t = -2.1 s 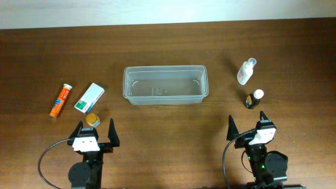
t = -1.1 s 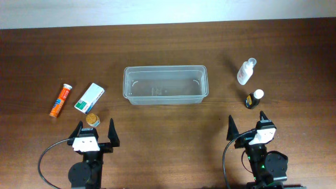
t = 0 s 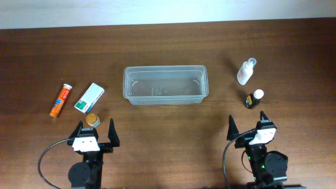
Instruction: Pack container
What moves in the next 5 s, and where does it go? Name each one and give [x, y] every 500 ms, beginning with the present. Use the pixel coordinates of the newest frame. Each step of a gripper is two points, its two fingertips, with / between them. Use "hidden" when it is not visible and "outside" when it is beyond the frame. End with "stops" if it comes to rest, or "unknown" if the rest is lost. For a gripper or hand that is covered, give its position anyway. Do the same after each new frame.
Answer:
robot's right gripper: [231, 116]/[258, 113] [237, 111]/[264, 110] [242, 83]/[272, 83] [255, 55]/[286, 59] [244, 60]/[271, 58] [242, 60]/[266, 59] [237, 65]/[259, 65] [237, 69]/[254, 68] [242, 69]/[248, 69] [245, 61]/[251, 61] [244, 58]/[254, 58]

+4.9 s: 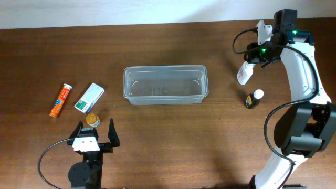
white bottle with clear cap: [246, 71] [246, 71] [242, 68] [235, 60] [225, 56] [204, 65] [195, 71] [195, 75] [195, 77] stops
robot's right gripper: [245, 58]/[255, 57] [240, 67]/[249, 67] [242, 67]/[246, 67] [243, 60]/[247, 60] [215, 51]/[219, 50] [189, 64]/[193, 63] [191, 72]/[195, 71] [191, 75]/[195, 74] [191, 74]/[196, 74] [188, 73]/[199, 73] [191, 67]/[206, 66]

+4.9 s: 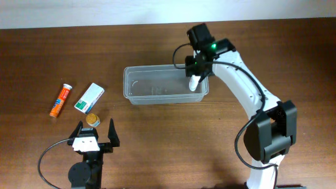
dark bottle with white cap: hidden [254, 99] [254, 99] [254, 99] [253, 99] [252, 91] [239, 77] hidden hidden hidden hidden
robot's right gripper: [189, 70]/[203, 69] [228, 66]/[247, 68] [250, 81]/[268, 85] [244, 97]/[261, 101] [247, 96]/[254, 98] [246, 99]/[252, 100] [237, 71]/[242, 71] [189, 71]/[195, 69] [183, 81]/[189, 79] [186, 83]/[191, 81] [187, 85]/[192, 84]

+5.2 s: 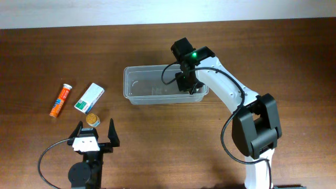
robot's left gripper: [82, 122]/[111, 120] [82, 122]/[111, 120] [82, 122]/[111, 120] [82, 122]/[111, 120] [82, 122]/[110, 120] [77, 123]/[106, 119] [71, 117]/[101, 113] [70, 91]/[100, 89] [84, 82]/[110, 85] [79, 79]/[105, 84] [85, 93]/[108, 98]
robot's right gripper: [187, 87]/[192, 85] [185, 87]/[194, 85] [186, 88]/[196, 86] [191, 62]/[212, 58] [259, 45]/[288, 53] [285, 48]/[314, 60] stops

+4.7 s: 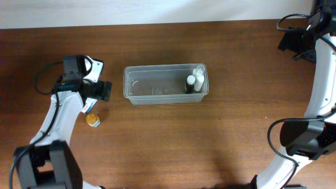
white medicine box: [89, 98] [89, 98] [90, 99] [92, 99] [97, 92] [120, 72] hidden [134, 56] stops
robot's left gripper: [84, 85]/[108, 91] [82, 94]/[105, 99] [83, 98]/[105, 102] [90, 100]/[100, 101] [88, 93]/[99, 93] [106, 62]/[117, 66] [145, 61]/[155, 71] [136, 35]/[149, 46] [122, 13]/[137, 20] [125, 17]/[142, 22] [127, 37]/[143, 41]

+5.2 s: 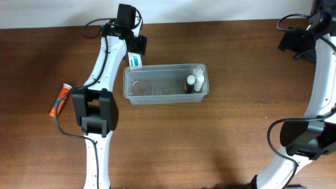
white medicine box: [134, 56] [134, 56] [135, 56] [134, 54] [133, 53] [133, 51] [130, 43] [132, 44] [139, 43] [146, 46] [151, 65]
robot's left gripper: [128, 45]/[143, 48] [130, 52]/[144, 54] [130, 61]/[145, 61] [127, 60]/[141, 61] [129, 60]/[139, 60] [128, 56]/[138, 56] [123, 48]/[134, 50] [125, 51]/[135, 54] [135, 52]/[145, 56] [138, 51]/[149, 55] [141, 74]/[149, 80]

